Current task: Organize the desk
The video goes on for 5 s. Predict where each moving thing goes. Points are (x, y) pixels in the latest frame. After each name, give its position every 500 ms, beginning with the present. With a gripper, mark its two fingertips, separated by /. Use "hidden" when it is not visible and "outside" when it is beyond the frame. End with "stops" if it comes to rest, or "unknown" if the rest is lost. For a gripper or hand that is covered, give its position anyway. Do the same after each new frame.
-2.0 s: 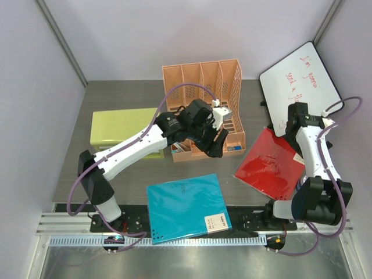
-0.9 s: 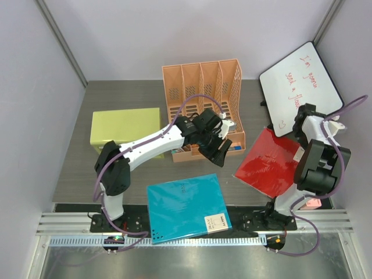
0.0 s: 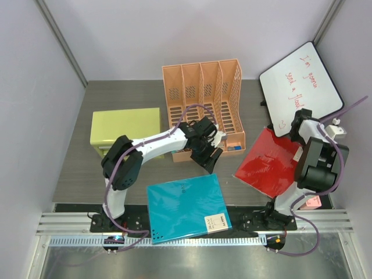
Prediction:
red folder: (273, 165) (273, 165) (273, 165) (273, 165) (263, 165) stops
robot's left gripper: (203, 166)/(211, 172) (197, 157)/(206, 162) (203, 153)/(211, 158) (207, 152)/(215, 159) (208, 149)/(215, 156) (209, 148)/(216, 154) (212, 157)/(219, 164) (226, 161)/(231, 169) (229, 161)/(235, 168) (231, 165)/(236, 172) (234, 164)/(240, 171)
robot's right gripper: (318, 154)/(325, 169) (319, 154)/(326, 171) (314, 159)/(323, 173) (314, 159)/(323, 171) (297, 156)/(308, 169) (276, 153)/(290, 166) (270, 156)/(287, 168) (270, 158)/(286, 170) (269, 157)/(284, 171) (266, 156)/(280, 171) (262, 152)/(274, 169)

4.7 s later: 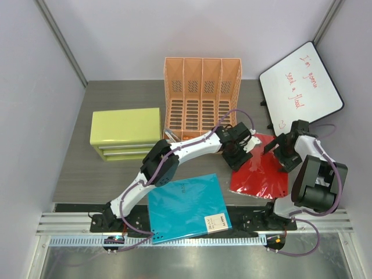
red folder: (260, 164) (261, 165) (262, 165) (262, 165) (261, 165) (255, 165) (250, 164) stops
orange file organizer: (202, 105) (202, 105) (202, 105) (202, 105) (202, 105) (197, 103) (194, 101) stops
lime green drawer box: (126, 133) (126, 133) (126, 133) (126, 133) (126, 133) (119, 133) (114, 133) stops
robot's left gripper: (233, 164)/(238, 172) (235, 164)/(240, 171) (235, 164)/(240, 172) (235, 164)/(240, 172) (235, 164)/(239, 172) (231, 165)/(236, 172) (233, 164)/(237, 171) (230, 166)/(235, 173) (214, 156)/(219, 163) (206, 159)/(211, 165) (210, 155)/(215, 160)
robot's right gripper: (265, 155)/(278, 171) (266, 152)/(279, 168) (286, 146)/(301, 160) (278, 147)/(293, 161) (277, 147)/(288, 159) (275, 146)/(282, 156) (259, 145)/(263, 154) (274, 144)/(283, 158) (276, 153)/(287, 167) (274, 154)/(285, 168) (271, 157)/(281, 171)

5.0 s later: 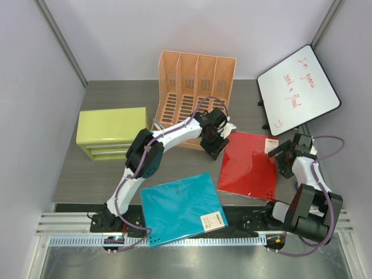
red folder: (249, 164) (249, 164) (245, 165) (240, 164) (240, 164) (240, 163) (237, 163) (227, 163) stops
teal folder: (183, 209) (183, 209) (183, 209) (180, 206) (180, 206) (180, 206) (179, 205) (176, 198) stops
orange file organizer: (194, 100) (191, 93) (189, 91) (188, 89) (188, 89) (188, 89) (186, 88) (183, 85) stops
robot's left gripper: (210, 153)/(215, 159) (211, 141)/(216, 146) (213, 153)/(219, 160) (215, 153)/(220, 159) (210, 145)/(215, 151) (213, 145)/(218, 151) (214, 145)/(219, 151) stops
robot's right gripper: (270, 157)/(280, 171) (267, 156)/(277, 171) (262, 156)/(270, 171) (256, 159)/(263, 174) (261, 159)/(270, 175) (263, 146)/(269, 160) (261, 147)/(265, 159) (252, 153)/(254, 164) (259, 151)/(266, 165) (262, 146)/(269, 158) (253, 142)/(260, 153)

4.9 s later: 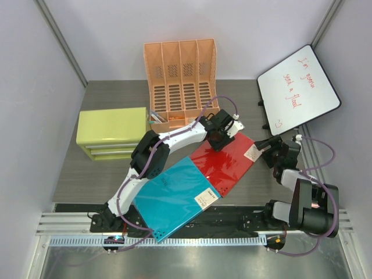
red folder: (226, 163) (224, 162) (215, 162) (209, 161) (207, 160) (207, 159) stops
orange file organizer: (182, 85) (179, 84) (169, 82) (161, 81) (158, 81) (158, 81) (158, 81) (157, 81) (157, 81) (156, 81) (153, 82)
robot's left gripper: (217, 145)/(221, 151) (217, 145)/(220, 151) (216, 146)/(220, 151) (215, 146)/(219, 151) (214, 144)/(217, 150) (168, 123)/(173, 128) (169, 138)/(173, 143) (179, 136)/(183, 141) (181, 136)/(185, 141) stops
robot's right gripper: (255, 143)/(261, 154) (249, 144)/(254, 154) (242, 144)/(245, 152) (232, 148)/(234, 153) (223, 146)/(233, 155) (226, 146)/(238, 156) (227, 144)/(237, 154) (226, 140)/(234, 151) (227, 141)/(234, 151) (228, 138)/(233, 147) (225, 138)/(231, 147)

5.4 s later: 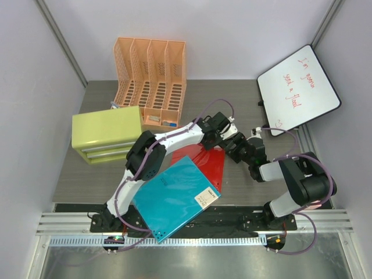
red folder: (198, 162) (197, 163) (196, 163) (195, 164) (195, 164) (195, 164) (195, 163) (196, 162) (195, 157) (195, 154) (198, 152)
teal folder: (176, 198) (176, 199) (176, 199) (176, 199) (176, 199) (176, 199) (176, 199) (176, 198) (171, 192) (171, 188) (173, 187)
robot's left gripper: (207, 144)/(209, 149) (206, 145)/(209, 150) (161, 133)/(166, 138) (158, 147)/(162, 151) (167, 158)/(170, 163) (174, 159)/(177, 163) (179, 155)/(182, 159) (182, 152)/(185, 156) (182, 148)/(185, 152) (183, 148)/(186, 152) (182, 123)/(186, 127)
robot's right gripper: (217, 144)/(224, 151) (217, 155)/(224, 159) (222, 159)/(222, 159) (225, 160)/(232, 163) (221, 189)/(230, 194) (220, 195)/(228, 203) (212, 202)/(223, 210) (213, 196)/(218, 201) (207, 188)/(214, 195) (214, 186)/(214, 186) (220, 181)/(226, 186)

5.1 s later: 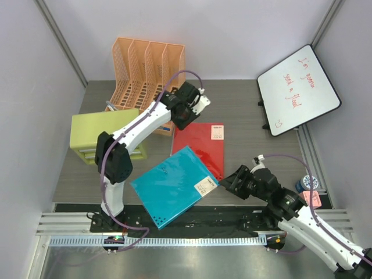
red folder: (198, 152) (198, 152) (198, 151) (200, 147) (205, 141) (206, 139) (206, 139) (207, 139) (210, 141) (212, 143) (213, 143)
teal folder: (174, 187) (174, 187) (174, 186) (178, 183) (186, 177) (188, 176) (188, 176) (190, 176) (195, 180) (202, 183) (206, 183)
robot's left gripper: (180, 124)/(183, 129) (149, 160)/(151, 165) (149, 165)/(151, 169) (159, 165)/(161, 169) (176, 175)/(178, 179) (152, 157)/(155, 160) (151, 160)/(153, 164) (158, 163)/(160, 167) (164, 168)/(166, 172) (172, 176)/(174, 180) (172, 176)/(174, 180)
robot's right gripper: (219, 183)/(226, 188) (207, 187)/(220, 195) (196, 188)/(208, 195) (199, 178)/(213, 187) (212, 168)/(226, 179) (204, 181)/(218, 190) (201, 179)/(212, 190) (202, 178)/(213, 190) (205, 179)/(220, 190) (207, 200)/(224, 209) (206, 203)/(221, 213)

